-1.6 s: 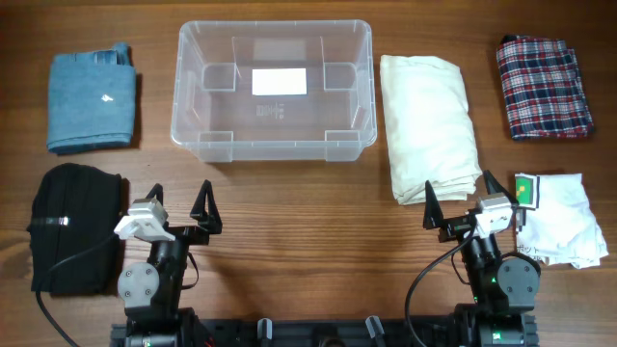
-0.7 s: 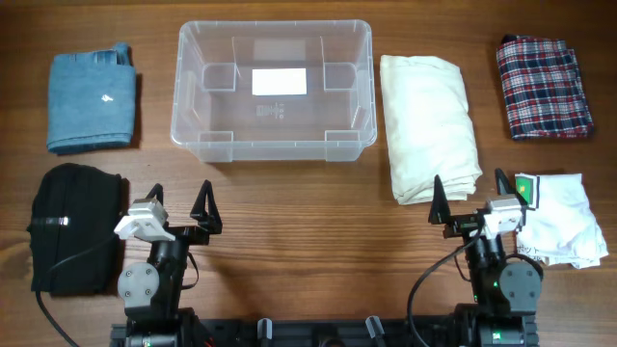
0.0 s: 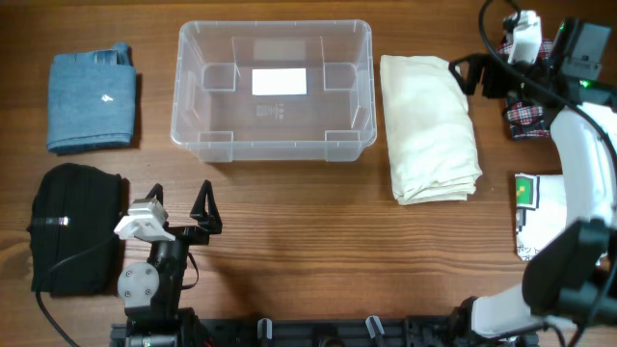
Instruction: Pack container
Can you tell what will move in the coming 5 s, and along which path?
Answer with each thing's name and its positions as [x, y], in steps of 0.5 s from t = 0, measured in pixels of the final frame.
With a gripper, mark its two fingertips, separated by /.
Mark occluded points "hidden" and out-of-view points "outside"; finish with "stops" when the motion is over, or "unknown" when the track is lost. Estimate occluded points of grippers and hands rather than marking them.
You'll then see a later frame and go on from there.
cream folded cloth: [429, 129] [429, 129] [427, 129] [423, 106] [405, 67] [352, 62] [299, 58] [280, 58] [280, 116] stops
robot's right gripper: [448, 68]/[489, 65] [450, 123]/[477, 127] [438, 125]/[447, 128] [458, 93]/[459, 93] [412, 20]/[414, 19] [270, 34]/[270, 32] [276, 42]/[276, 40] [277, 65]/[276, 25] [265, 88]/[287, 29] [505, 17]/[559, 18] [586, 97]/outside

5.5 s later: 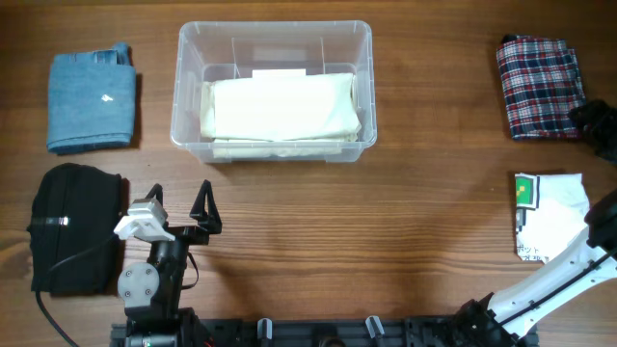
plaid folded cloth: [544, 88] [526, 78] [485, 34] [298, 44] [225, 59] [230, 76] [245, 91] [247, 91] stops
white shirt with green print: [557, 220] [557, 220] [557, 220] [557, 220] [557, 220] [557, 220] [557, 220] [557, 220] [557, 220] [555, 216] [550, 207]
robot's right gripper: [574, 112]/[605, 136] [553, 107]/[555, 108] [502, 5]/[505, 5] [293, 16]/[297, 15] [220, 50]/[224, 49] [197, 73]/[219, 66] [212, 23]/outside [475, 73]/[523, 102] [527, 170]/[552, 213] [519, 150]/[538, 184] [495, 132]/[523, 167]

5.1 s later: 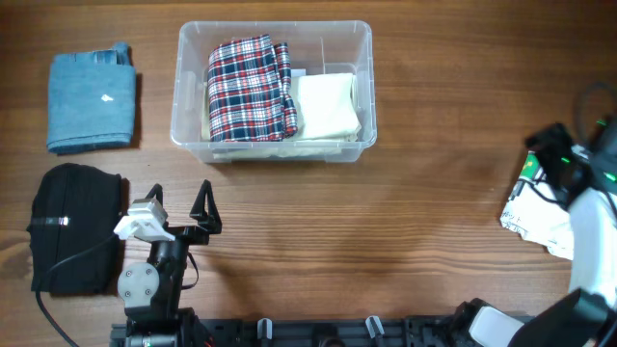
white shirt with green print: [550, 205] [550, 205] [546, 203] [525, 183] [463, 113] [391, 54] [360, 68] [329, 83] [319, 89] [322, 90] [324, 90]
robot's right gripper: [535, 137]/[561, 179] [608, 206]/outside [569, 195]/[598, 234] [563, 197]/[566, 202] [519, 60]/[519, 60] [382, 21]/[382, 21] [325, 19]/[325, 20] [303, 26]/[309, 58] [294, 56]/[341, 50] [300, 50]/[346, 17] [312, 113]/[348, 92]

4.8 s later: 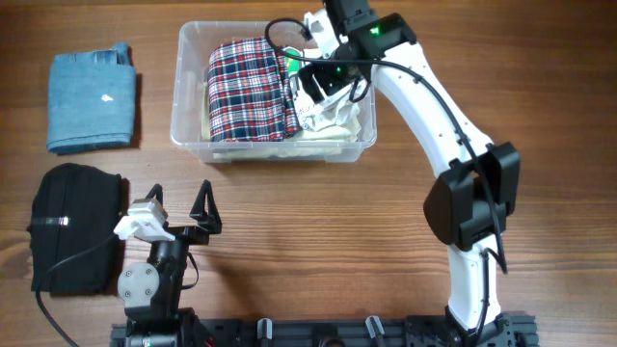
robot's left gripper: [162, 184]/[208, 181] [162, 184]/[208, 181] [162, 184]/[208, 181] [162, 184]/[208, 181] [176, 184]/[219, 185] [180, 186]/[221, 170] [142, 218]/[184, 191] [114, 227]/[152, 191] [48, 221]/[66, 177] [14, 236]/[36, 188] [20, 235]/[53, 196]
robot's right gripper: [305, 90]/[341, 66] [300, 129]/[333, 109] [305, 114]/[342, 93] [436, 18]/[489, 18] [537, 5]/[592, 22] stops

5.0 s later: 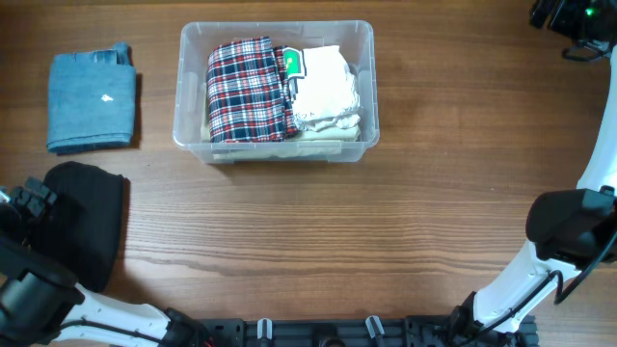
black folded garment: [77, 227] [99, 220] [108, 220] [112, 221] [112, 221] [112, 220] [113, 219] [127, 207] [123, 163] [96, 108] [208, 78]
robot's left gripper: [20, 235]/[53, 196] [51, 203]/[65, 184] [54, 212]/[60, 182] [100, 208]/[111, 174] [89, 265]/[95, 217] [65, 298]/[65, 250] [68, 282]/[69, 240] [87, 225]/[87, 224] [54, 179]/[54, 179] [67, 87]/[67, 87] [201, 49]/[201, 49]

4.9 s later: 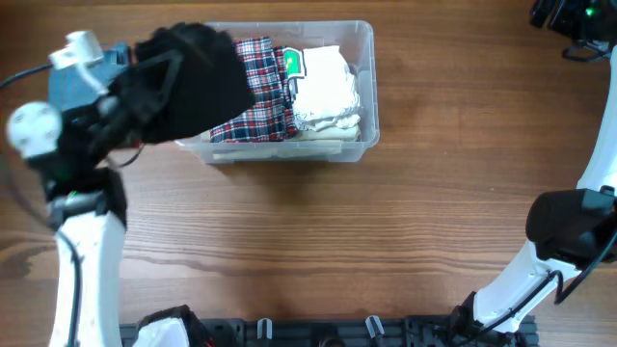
black folded garment: [191, 83] [276, 61] [291, 61] [311, 54] [324, 54] [329, 63] [328, 68] [326, 72] stops
robot's left gripper: [178, 56]/[178, 56] [272, 36]/[272, 36] [275, 20]/[276, 20] [304, 5]/[304, 5] [326, 12]/[326, 12] [330, 17]/outside [327, 58]/[362, 28] [342, 61]/[380, 35] [336, 37]/[336, 37] [310, 75]/[310, 75] [323, 65]/[323, 65]

